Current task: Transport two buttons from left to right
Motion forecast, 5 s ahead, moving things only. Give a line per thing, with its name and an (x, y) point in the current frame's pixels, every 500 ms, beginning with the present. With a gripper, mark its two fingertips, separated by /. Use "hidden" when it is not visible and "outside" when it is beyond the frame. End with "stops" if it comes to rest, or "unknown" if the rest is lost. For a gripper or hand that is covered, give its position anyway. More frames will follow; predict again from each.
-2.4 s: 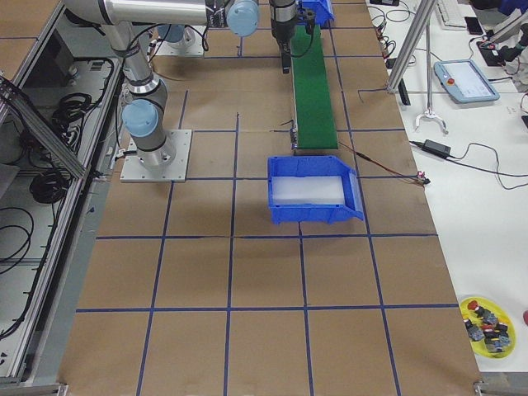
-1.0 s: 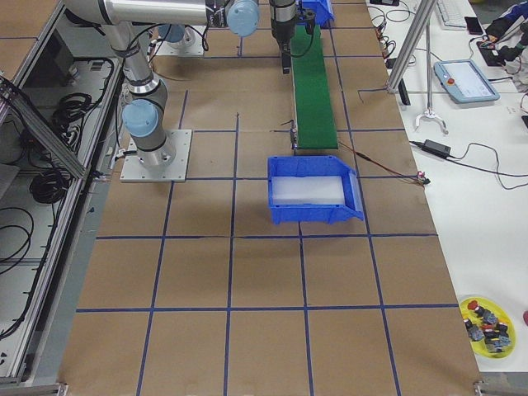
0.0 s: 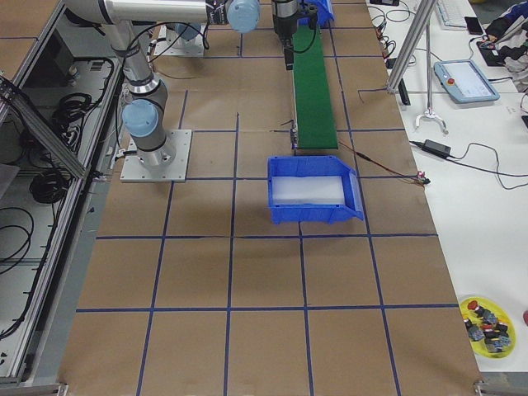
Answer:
robot's left gripper: outside outside outside outside/(297, 0) (291, 5)/(292, 13) (289, 10)/(290, 18) (289, 12)/(290, 16) (290, 4)/(291, 7) outside outside (307, 9)/(307, 13)

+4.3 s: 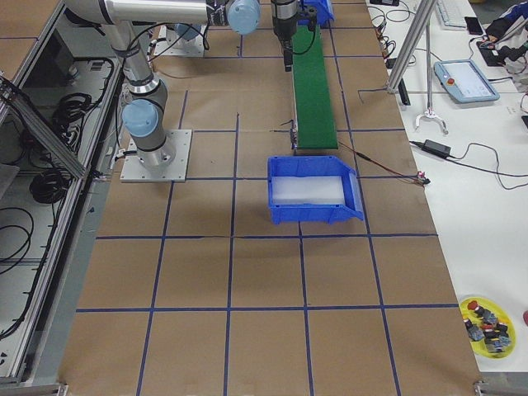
yellow-capped push button: hidden hidden hidden hidden hidden (303, 38) (303, 40) (303, 43) (304, 46) (304, 49) (305, 53)
robot's left gripper: outside outside/(307, 2) (306, 22)/(307, 26) (305, 29)/(305, 34) (305, 29)/(306, 36) (309, 15)/(310, 25) outside/(310, 5) outside outside outside outside/(306, 2)

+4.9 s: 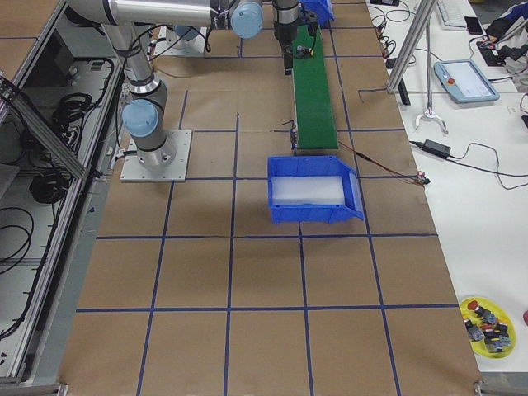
yellow-capped push button: (304, 52) (305, 55) (306, 58) (306, 62) (307, 65) (307, 69) (308, 73) (308, 76) (308, 79) (309, 82) (309, 86)
robot's left gripper: outside outside/(306, 7) (305, 4)/(305, 12) (305, 8)/(305, 14) (306, 9)/(306, 13) (308, 1)/(308, 5) outside outside outside (310, 9)/(312, 13) (309, 25)/(310, 30)
robot's right gripper: (286, 59)/(288, 75) (289, 62)/(291, 79) (293, 61)/(295, 77) (294, 60)/(296, 77) (294, 60)/(296, 77) (294, 60)/(296, 76) (295, 59)/(297, 76) (295, 59)/(297, 76) (295, 59)/(297, 76) (298, 66)/(300, 83) (305, 75)/(307, 91)

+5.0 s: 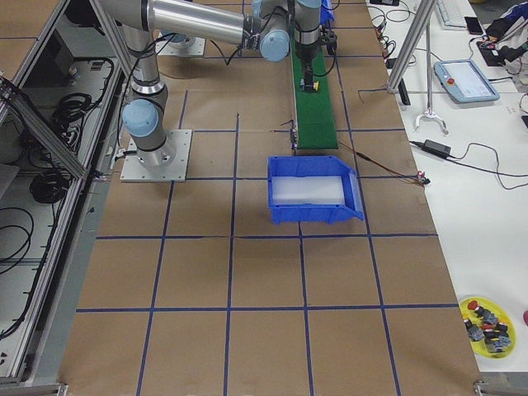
yellow-capped push button: (309, 86) (310, 90) (310, 94) (310, 99) (311, 103) (312, 107) (314, 110) (317, 113) (319, 116) (319, 147) (314, 171)
robot's left gripper: (308, 26)/(310, 30) (308, 23)/(312, 32) (309, 8)/(313, 18) outside outside stops
robot's right gripper: (305, 75)/(307, 91) (308, 80)/(310, 97) (311, 78)/(314, 95) (308, 85)/(309, 103) (313, 91)/(312, 108) (315, 98)/(314, 114) (312, 105)/(311, 121) (312, 113)/(312, 122) (319, 117)/(319, 124) (321, 144)/(323, 153) (313, 172)/(317, 181)

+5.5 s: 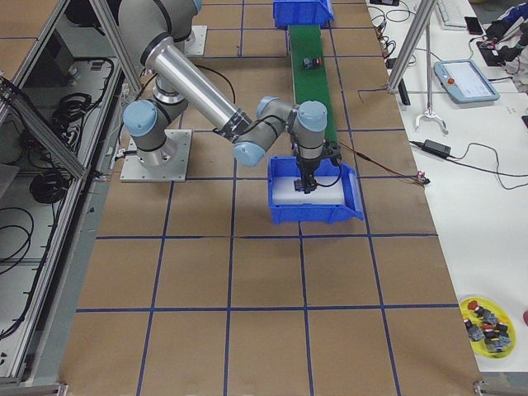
red-capped push button: (311, 63) (312, 66) (313, 69) (313, 72) (313, 76) hidden hidden (314, 85) (315, 88) (315, 91) (316, 95)
robot's right gripper: (304, 184)/(307, 193) (298, 188)/(301, 197) (294, 189)/(297, 199) (294, 183)/(299, 201) (300, 173)/(305, 193) (315, 140)/(317, 160) (321, 90)/(321, 108) (314, 71)/(314, 87) (312, 68)/(312, 85) (316, 76)/(316, 93) (316, 83)/(316, 100)

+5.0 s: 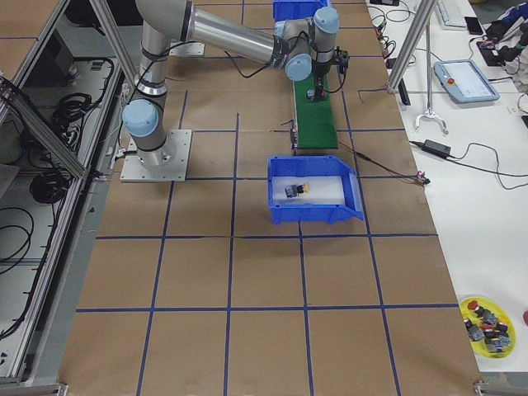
red-capped push button: (316, 95) (316, 99) (317, 102) (318, 102) (319, 103) (319, 130) (319, 167) (327, 178) (331, 187) (327, 190) (327, 191)
robot's right gripper: (317, 83)/(316, 100) (320, 91)/(320, 107) (316, 97)/(315, 113) (313, 106)/(313, 113) (316, 103)/(316, 110) (316, 128)/(317, 137) (314, 166)/(316, 176) (323, 178)/(325, 188) (327, 186)/(329, 195) (322, 188)/(324, 198) (322, 183)/(326, 201)

